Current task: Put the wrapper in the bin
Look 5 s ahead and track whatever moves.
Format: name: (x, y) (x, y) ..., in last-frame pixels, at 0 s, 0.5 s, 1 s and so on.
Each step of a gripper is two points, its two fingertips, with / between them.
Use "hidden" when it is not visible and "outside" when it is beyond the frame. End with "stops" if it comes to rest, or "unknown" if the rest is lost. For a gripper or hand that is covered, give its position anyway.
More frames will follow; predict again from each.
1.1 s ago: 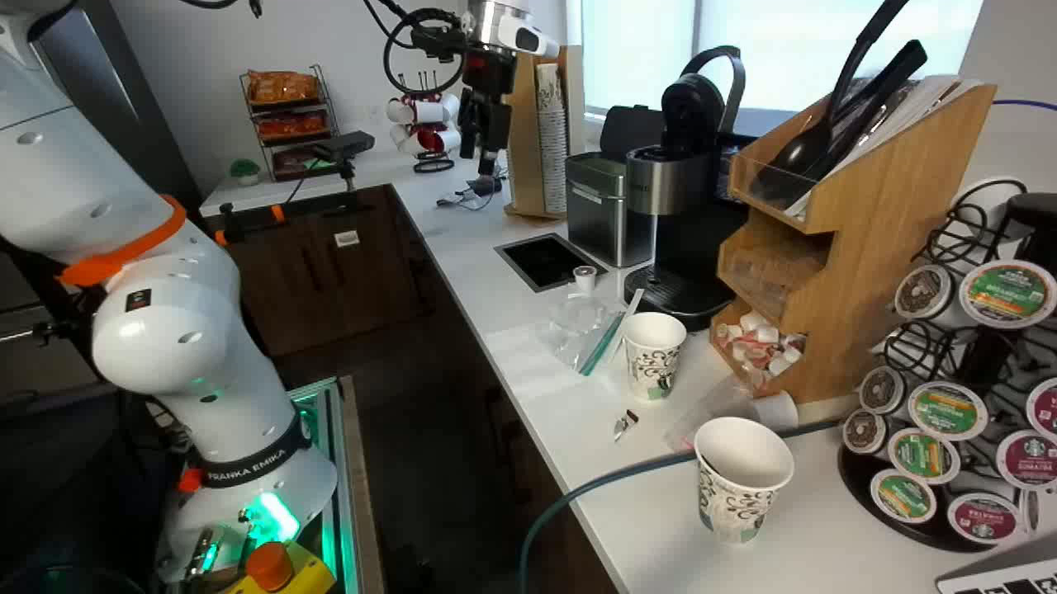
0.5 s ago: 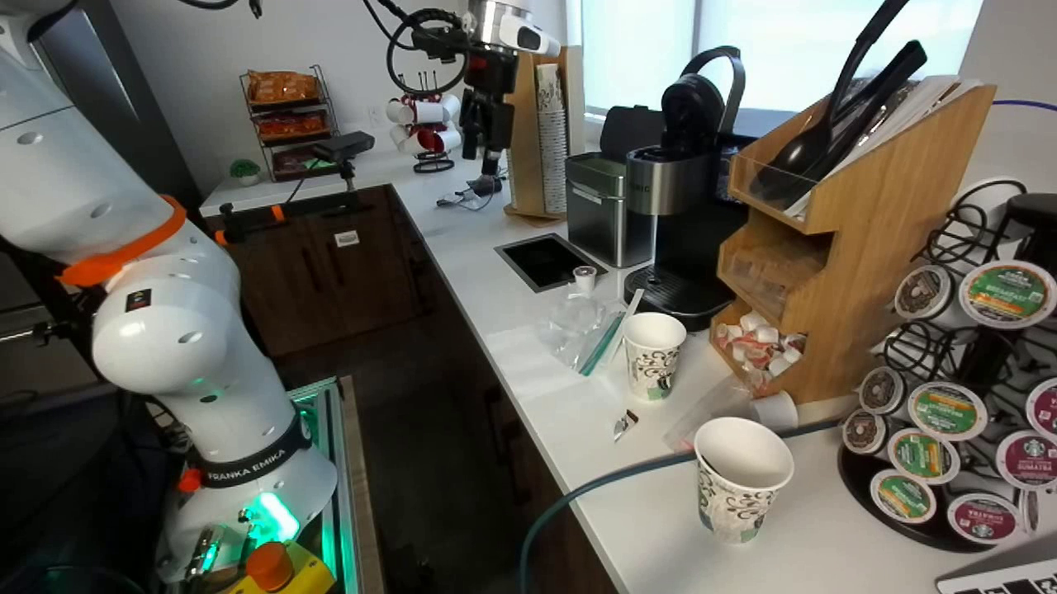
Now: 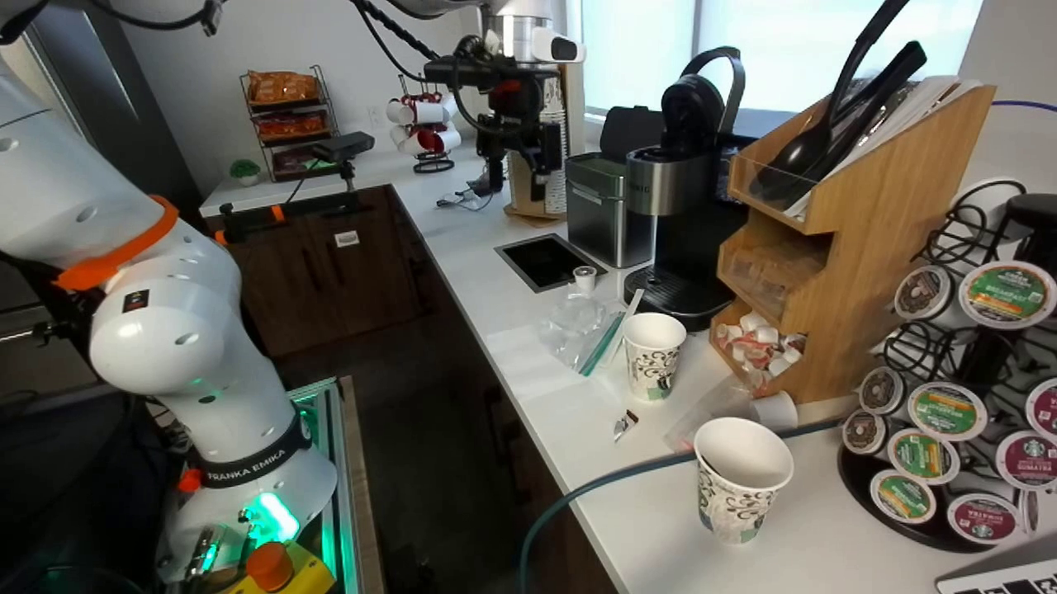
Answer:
small crumpled wrapper: (624, 424) (624, 424) (624, 424) (624, 424) (624, 424) (624, 424) (624, 424) (624, 424) (624, 424) hidden (593, 416)
gripper: (537, 201)/(499, 190) (568, 275)/(518, 251) (579, 276)/(529, 253) (609, 343)/(559, 308) (620, 389)/(571, 351) (649, 398)/(597, 366) (646, 419)/(595, 390) (641, 434)/(597, 406) (643, 431)/(614, 412) (631, 427)/(631, 426) (599, 417)/(598, 417)

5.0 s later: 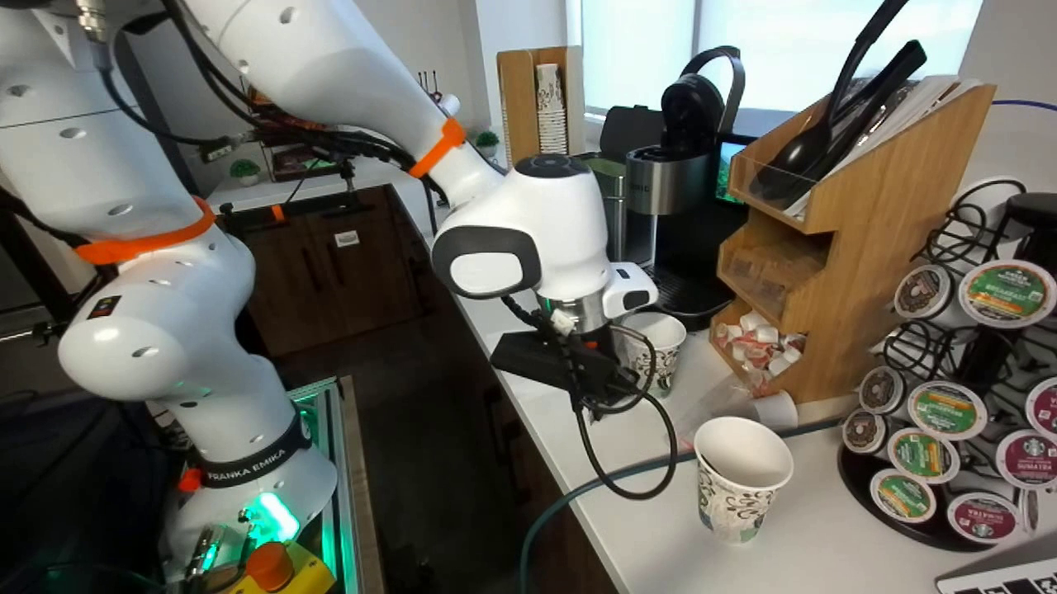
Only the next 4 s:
small crumpled wrapper: (593, 416) (573, 313) (517, 203) (525, 207) (538, 218) (542, 223) (539, 223) hidden hidden
gripper: (599, 417)/(598, 417) (579, 313)/(578, 313) (521, 202)/(520, 202) (522, 201)/(522, 201) (544, 213)/(544, 213) (554, 228)/(553, 228) (551, 222)/(537, 224) (546, 213)/(512, 216) (552, 216)/(516, 218)

